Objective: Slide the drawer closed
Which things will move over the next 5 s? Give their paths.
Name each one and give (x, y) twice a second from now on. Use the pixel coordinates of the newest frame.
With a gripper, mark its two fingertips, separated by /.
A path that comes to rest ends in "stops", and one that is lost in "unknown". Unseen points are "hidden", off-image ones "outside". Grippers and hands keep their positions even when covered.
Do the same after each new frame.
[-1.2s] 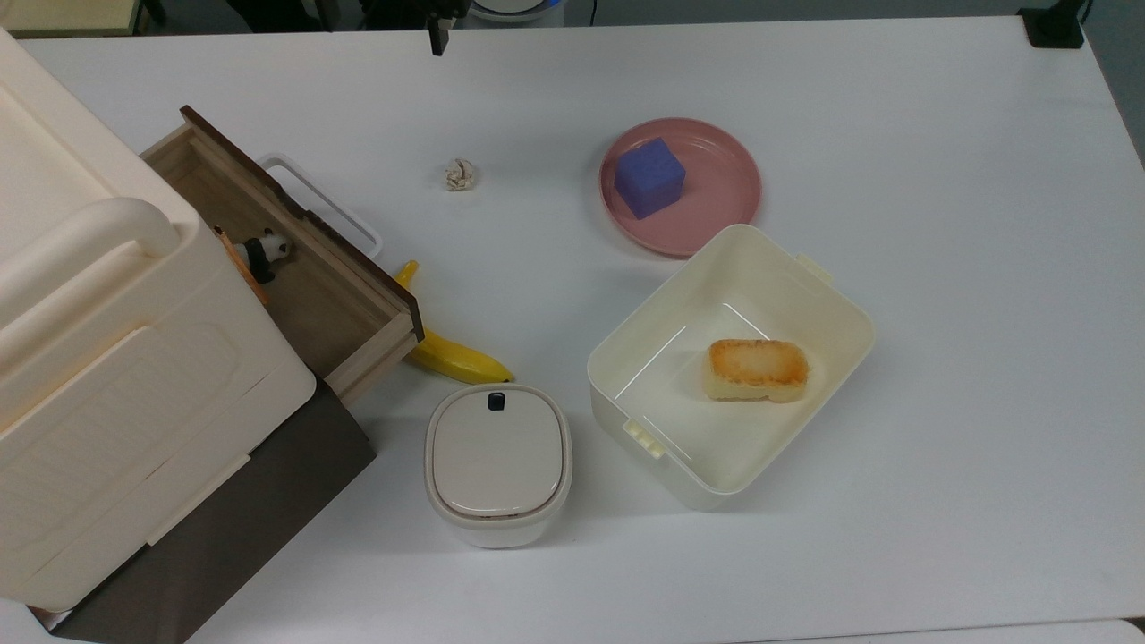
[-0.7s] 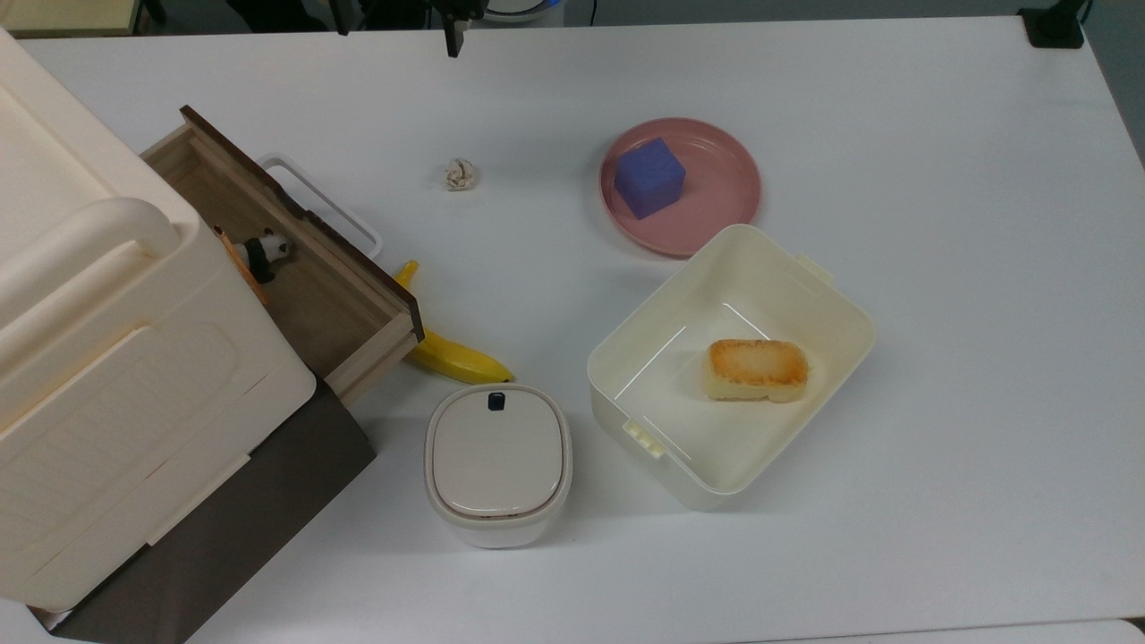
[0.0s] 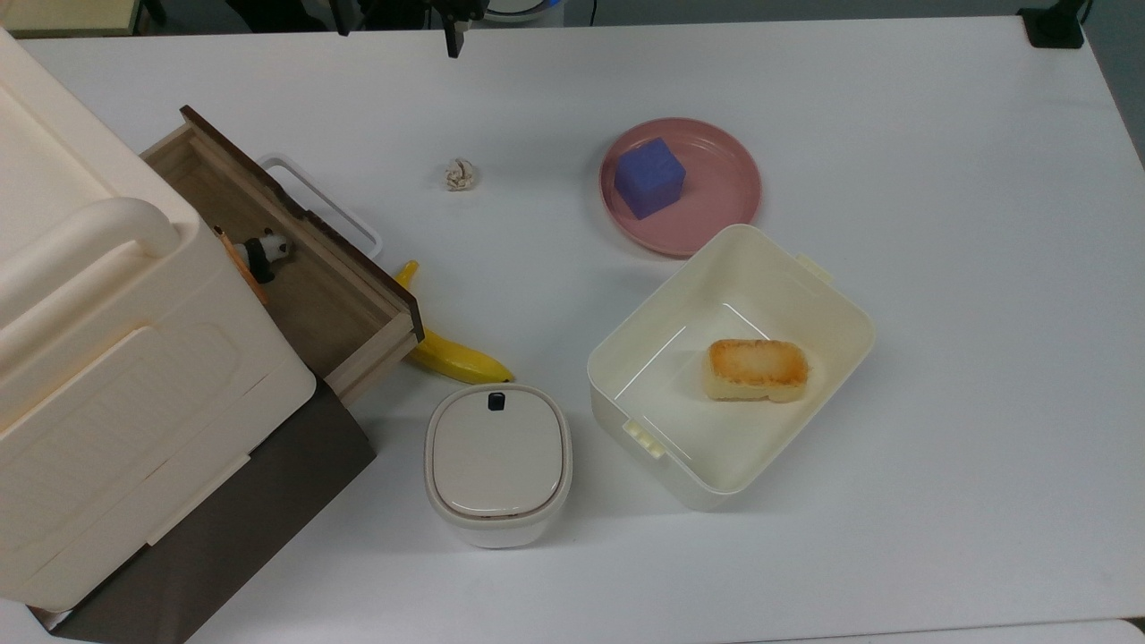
wooden drawer with white handle: (254, 265) (254, 265) (254, 265) (254, 265) (254, 265) (254, 265) (254, 265) (223, 288) (187, 317) (170, 330) (165, 334)
gripper: (351, 31)/(451, 51) (351, 31)/(451, 51) (353, 29)/(452, 49) (361, 27)/(441, 45) (373, 76)/(387, 80) (394, 125)/(394, 125) (376, 191)/(377, 191) (316, 236)/(317, 236) (242, 238)/(243, 238) (218, 236)/(218, 236) (284, 203)/(285, 203)

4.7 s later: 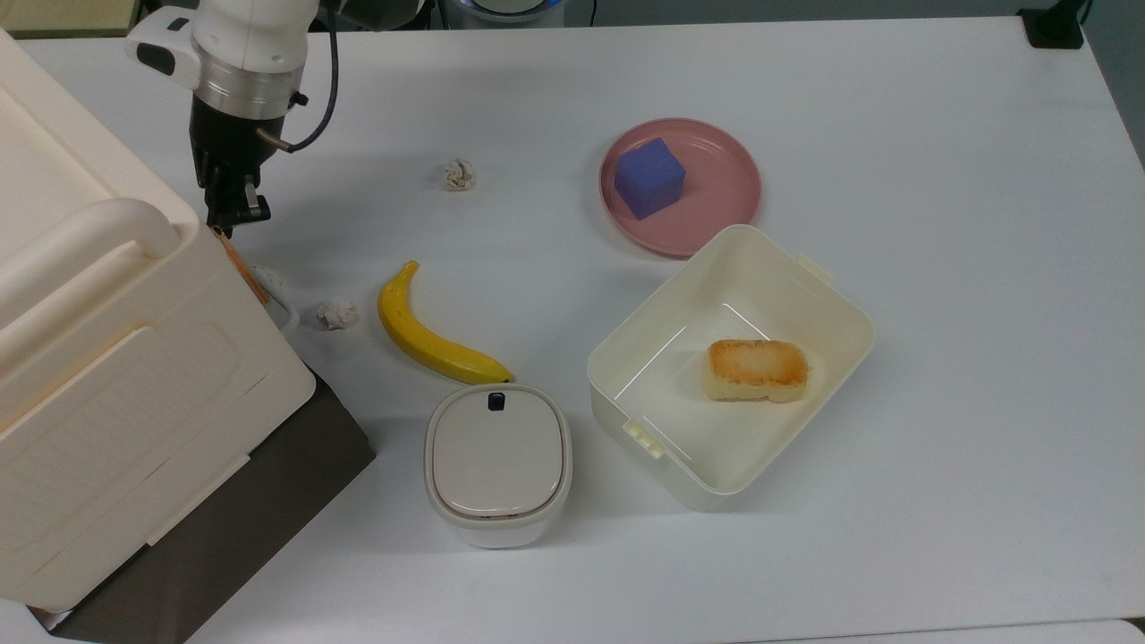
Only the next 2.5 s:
gripper: (219, 235)/(219, 236) (332, 147)/(332, 147) (344, 97)/(345, 97) (301, 71)/(378, 77) (299, 16)/(402, 17) (297, 22)/(400, 25)

